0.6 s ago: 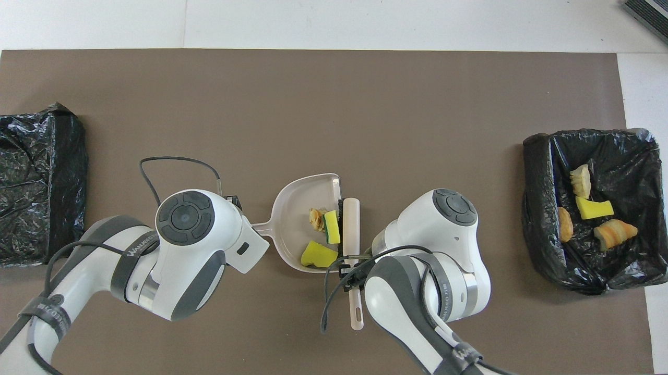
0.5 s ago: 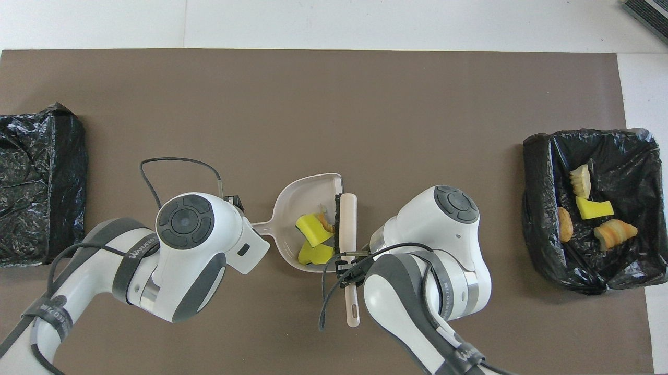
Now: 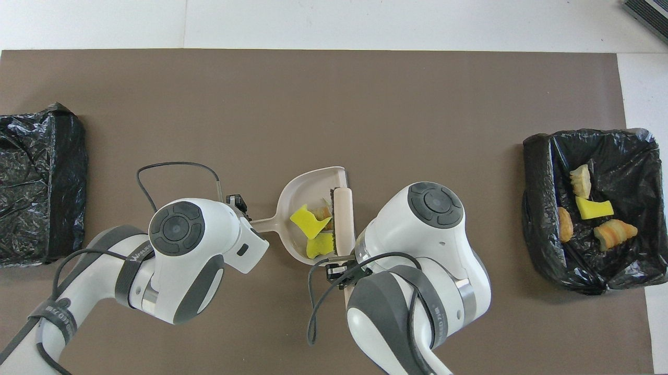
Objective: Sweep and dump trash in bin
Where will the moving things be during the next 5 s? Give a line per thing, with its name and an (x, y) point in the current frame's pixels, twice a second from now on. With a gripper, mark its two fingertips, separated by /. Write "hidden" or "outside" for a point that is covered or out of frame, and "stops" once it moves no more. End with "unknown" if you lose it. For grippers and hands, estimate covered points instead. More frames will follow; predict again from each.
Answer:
beige dustpan: (304, 217) (274, 199) (231, 174) (168, 153) (57, 171) (8, 181) (5, 190) hidden hidden hidden (69, 132)
beige hand brush: (344, 250) (374, 262) (378, 276) (347, 289) stops
yellow-green sponge piece: (309, 221) (276, 202) (231, 178) (168, 159) (53, 176) hidden hidden (8, 182) stops
yellow sponge piece: (320, 245) (289, 228) (247, 205) (188, 187) (76, 205) (2, 211) (1, 212) (1, 208) stops
small bread scrap: (324, 211) (295, 197) (254, 175) (194, 155) (84, 172) (4, 184) (5, 191) hidden hidden hidden hidden
robot's left gripper: (248, 231)/(247, 219) (225, 219)/(224, 206) (156, 186)/(155, 172) (65, 176)/(64, 160) outside outside outside outside outside outside (52, 177)/(39, 166)
robot's right gripper: (351, 283)/(340, 284) (413, 296)/(401, 297) (381, 304)/(370, 304) (349, 317)/(338, 317) (352, 318)/(341, 318) (361, 311)/(329, 312) (385, 271)/(345, 270) (426, 218)/(384, 213) (504, 176)/(458, 170) (619, 180)/(562, 175) outside/(609, 194)

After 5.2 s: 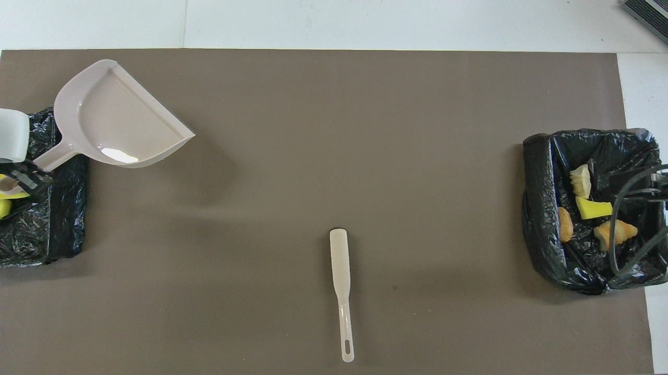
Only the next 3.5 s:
beige dustpan: (106, 126) (217, 131) (299, 144) (325, 147) (334, 148) stops
robot's left gripper: (107, 180)/(93, 172) (222, 183)/(208, 181) (316, 196)/(303, 196) (342, 183)/(319, 184) (283, 153)/(240, 157) (181, 144)/(134, 142) (101, 157)/(50, 154) (76, 174)/(18, 168)

